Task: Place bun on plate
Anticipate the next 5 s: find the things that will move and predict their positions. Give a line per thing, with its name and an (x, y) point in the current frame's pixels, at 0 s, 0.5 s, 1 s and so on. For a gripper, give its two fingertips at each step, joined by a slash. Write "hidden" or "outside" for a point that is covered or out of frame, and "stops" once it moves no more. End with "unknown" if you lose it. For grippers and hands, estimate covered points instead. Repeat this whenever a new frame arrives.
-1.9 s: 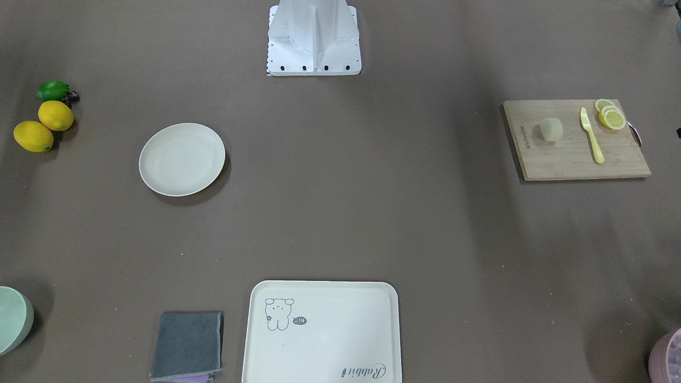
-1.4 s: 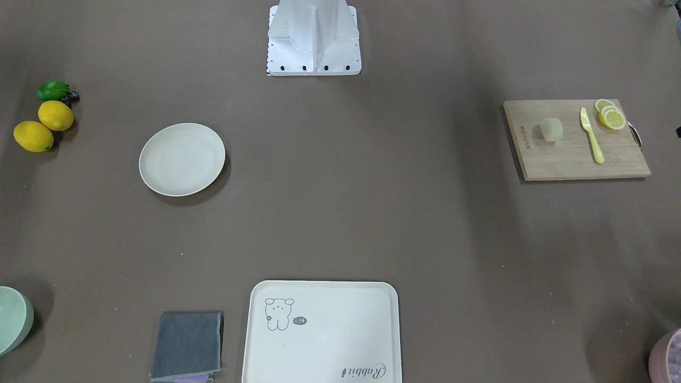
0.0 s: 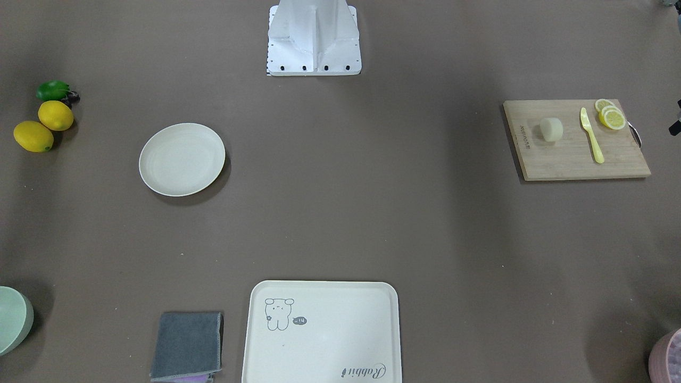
round white plate: (182, 160) (182, 160) (182, 160) (182, 160) (192, 159) (213, 158) (250, 160) (313, 152) (341, 154) (346, 157) (346, 157)
robot's left gripper: outside/(672, 135) outside/(667, 130) outside/(667, 130) outside/(667, 130) outside/(667, 131) outside/(667, 131) outside/(667, 131) outside/(662, 132) outside/(657, 132) (677, 150)/(639, 136) (620, 145)/(586, 136)
robot's right gripper: outside outside (95, 169)/(61, 169) (150, 163)/(123, 163) (160, 157)/(148, 157) (166, 153)/(164, 153) (212, 154)/(211, 154) (282, 142)/(280, 142) (311, 143)/(305, 143) (298, 144)/(265, 140) (224, 156)/(184, 152)

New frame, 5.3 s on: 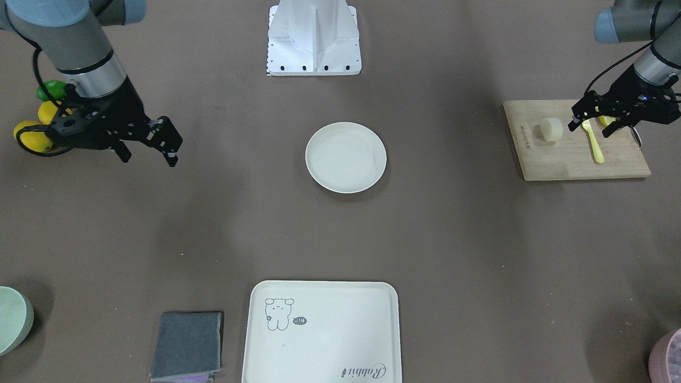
pale steamed bun: (551, 129) (551, 129) (550, 129) (549, 130) (501, 137) (452, 144) (414, 148) (382, 149) (351, 150) (338, 151) (338, 151)
robot's left gripper: (603, 136)/(571, 130) (578, 133)/(548, 130) (564, 135)/(540, 132) (553, 136)/(540, 134) (528, 134)/(517, 132) (469, 150)/(459, 147) (379, 153)/(368, 150) (345, 154)/(333, 152) (348, 152)/(326, 148) (385, 150)/(350, 146) (514, 148)/(471, 143)
robot's right gripper: (175, 163)/(131, 160) (67, 163)/(16, 165) outside outside outside outside outside stops

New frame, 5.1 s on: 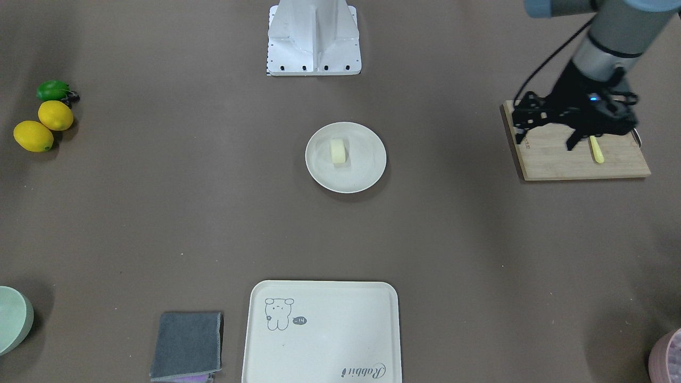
robot's left gripper: (564, 149)/(518, 142) outside outside outside outside stops

